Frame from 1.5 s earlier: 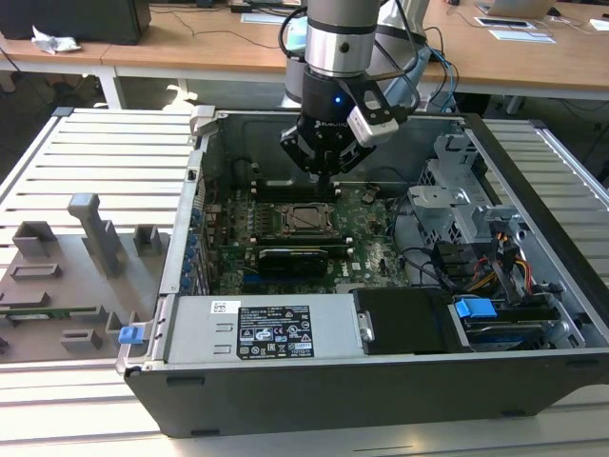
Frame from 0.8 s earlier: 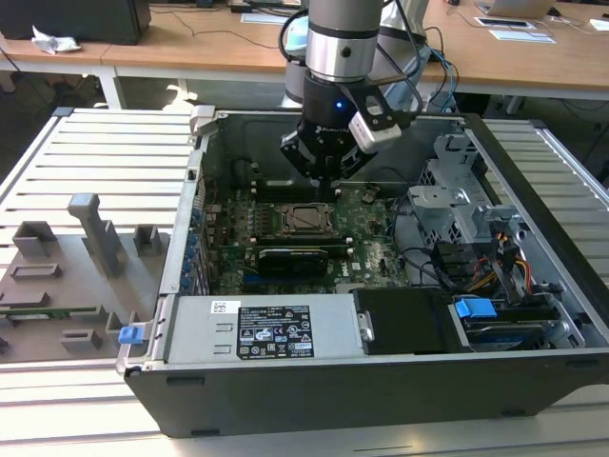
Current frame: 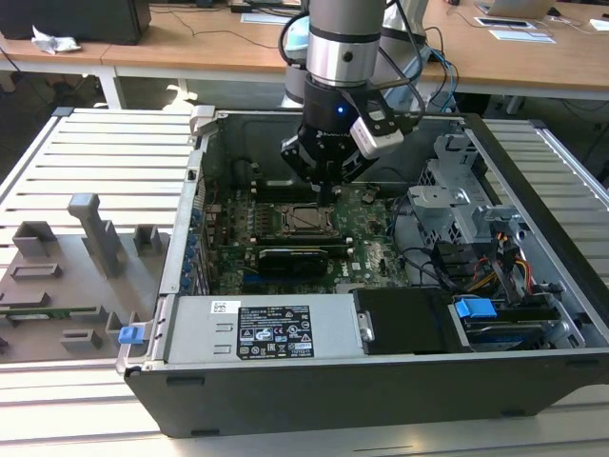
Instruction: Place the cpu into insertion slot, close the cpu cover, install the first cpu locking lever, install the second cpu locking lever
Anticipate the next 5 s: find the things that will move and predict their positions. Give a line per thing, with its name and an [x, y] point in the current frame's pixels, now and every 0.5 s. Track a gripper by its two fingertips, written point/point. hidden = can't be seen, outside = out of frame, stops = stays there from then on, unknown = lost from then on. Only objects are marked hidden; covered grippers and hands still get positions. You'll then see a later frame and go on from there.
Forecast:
gripper: [324, 206]/[324, 206] [324, 209]/[324, 209] [323, 213]/[323, 213] [323, 215]/[323, 215] [323, 216]/[322, 216] [322, 215]/[322, 215] [321, 208]/[321, 208] [320, 213]/[320, 213] [323, 216]/[322, 216] [322, 221]/[321, 221] [321, 225]/[320, 225]

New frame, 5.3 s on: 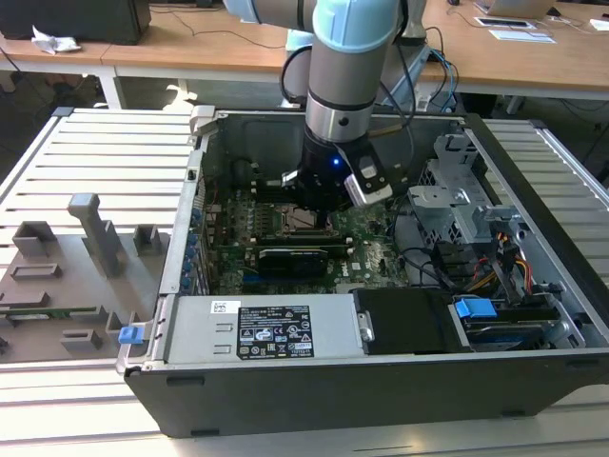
metal cpu locking lever: [304, 222] [304, 227] [304, 230] [304, 231] stops
gripper: [321, 227]/[320, 227] [317, 229]/[316, 229] [309, 230]/[309, 230] [300, 231]/[300, 231] [290, 232]/[290, 232] [285, 234]/[285, 234] [280, 236]/[280, 236] stops

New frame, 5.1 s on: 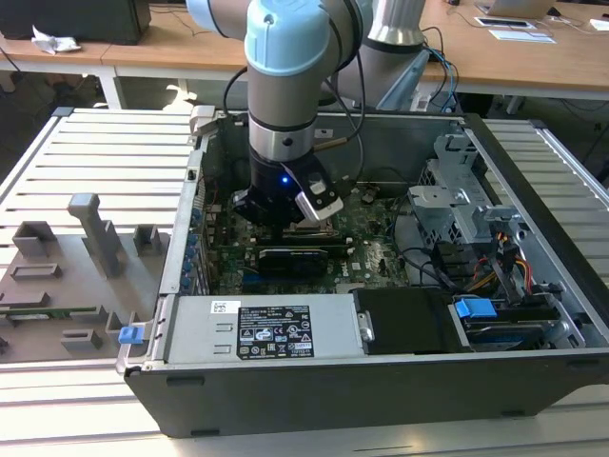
metal cpu locking lever: [304, 235] [304, 231] [304, 227] [304, 223] [304, 222] [304, 222] [304, 222] [304, 223] [304, 226] [304, 230] [304, 233]
gripper: [278, 239]/[278, 239] [278, 242]/[278, 243] [278, 244]/[278, 244] [279, 234]/[278, 234] [279, 221]/[279, 221] [279, 221]/[279, 221] [289, 220]/[289, 220] [299, 220]/[299, 220] [299, 224]/[299, 224] [297, 231]/[297, 231] [295, 234]/[295, 234]

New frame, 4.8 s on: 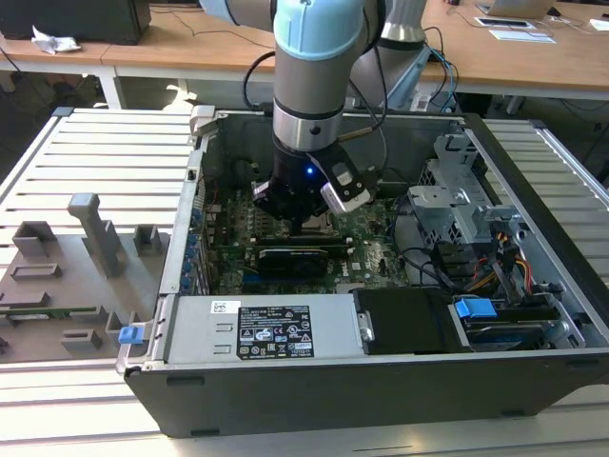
gripper: [296, 234]/[296, 234] [293, 235]/[292, 235] [290, 237]/[289, 237] [285, 238]/[285, 238] [283, 238]/[283, 238] [280, 238]/[279, 238] stops

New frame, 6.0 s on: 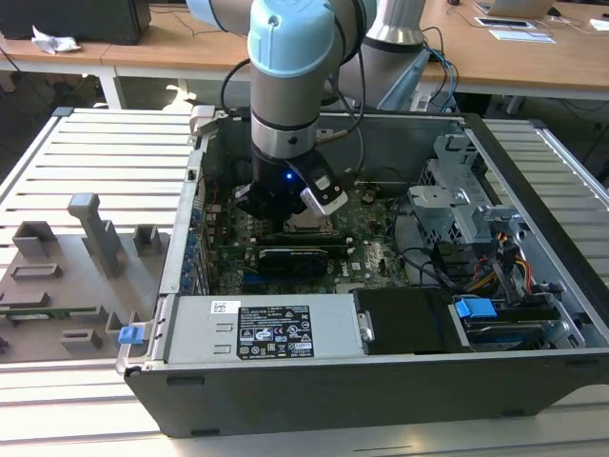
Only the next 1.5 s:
gripper: [279, 230]/[279, 230] [291, 226]/[291, 227] [304, 224]/[304, 224] [308, 222]/[307, 222]

